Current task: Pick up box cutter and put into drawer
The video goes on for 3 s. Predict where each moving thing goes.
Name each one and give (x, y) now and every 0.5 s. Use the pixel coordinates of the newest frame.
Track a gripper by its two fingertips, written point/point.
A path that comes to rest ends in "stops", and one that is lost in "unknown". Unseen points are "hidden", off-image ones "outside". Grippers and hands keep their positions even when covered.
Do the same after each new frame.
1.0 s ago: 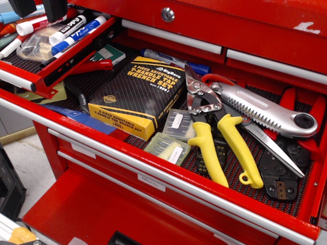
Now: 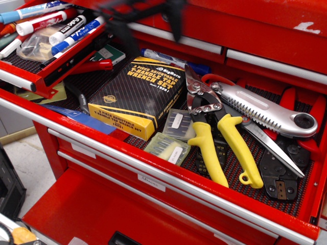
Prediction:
silver box cutter: (265, 110) (266, 112) (272, 110) (274, 104) (255, 65) (161, 37) (66, 4)
black robot gripper: (134, 53)/(177, 42) (234, 111)/(269, 93) (265, 132)/(296, 112) (264, 122)/(280, 102) (246, 85)/(262, 65) (153, 57)/(167, 37) (64, 23)/(73, 5)

